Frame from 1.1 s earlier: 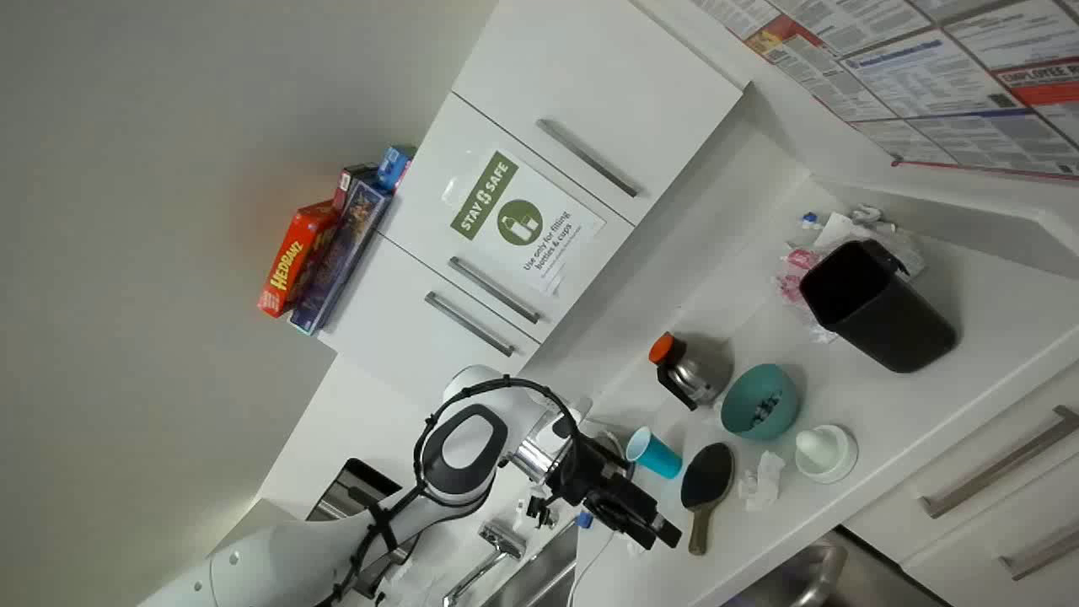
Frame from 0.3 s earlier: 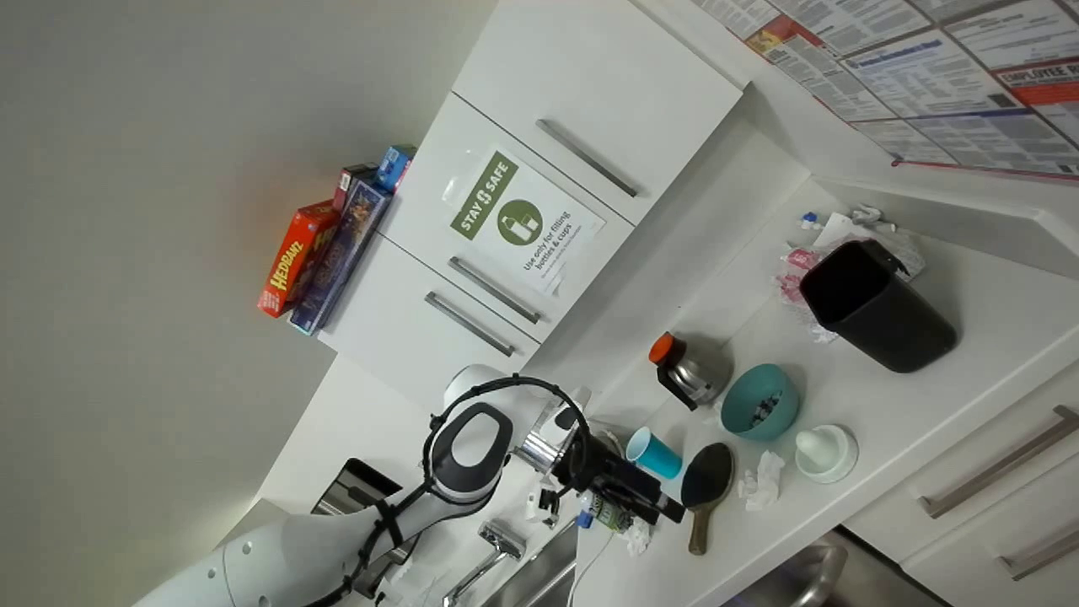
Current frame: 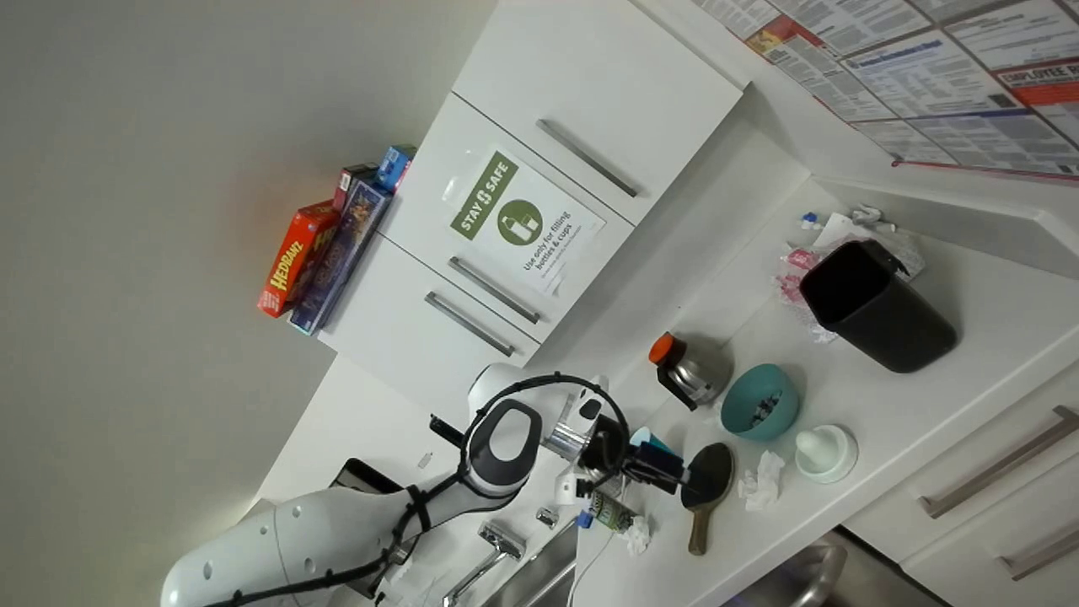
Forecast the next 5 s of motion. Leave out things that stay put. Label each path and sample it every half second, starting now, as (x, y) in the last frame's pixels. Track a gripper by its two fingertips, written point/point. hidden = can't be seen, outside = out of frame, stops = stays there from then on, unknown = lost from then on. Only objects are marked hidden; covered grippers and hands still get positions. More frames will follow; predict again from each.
crumpled white tissue: (760, 482) (760, 482) (760, 482) (760, 482) (760, 483) (759, 483) (755, 482) (741, 475) (717, 436) (725, 375) (751, 325)
gripper: (700, 485)/(674, 488) (729, 474)/(698, 474) (730, 472)/(699, 472) (741, 463)/(709, 461) (756, 475)/(724, 472) (767, 484)/(746, 483) (760, 483)/(758, 483) (741, 476)/(740, 476) (708, 436)/(708, 436) (722, 373)/(721, 373) (748, 323)/(748, 323)

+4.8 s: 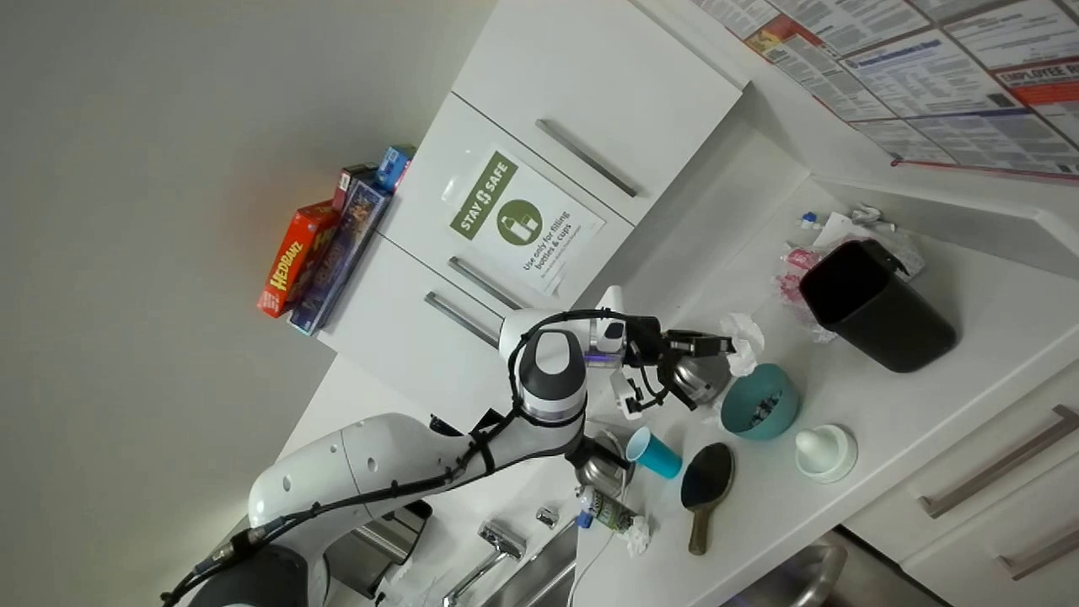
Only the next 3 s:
crumpled white tissue: (742, 344) (761, 307) (768, 306) (785, 290) (801, 275) hidden hidden
gripper: (739, 344)/(739, 343) (757, 307)/(757, 307) (760, 304)/(759, 303) (779, 285)/(778, 285) (798, 274)/(797, 274) (814, 267)/(794, 265) (818, 265)/(781, 264)

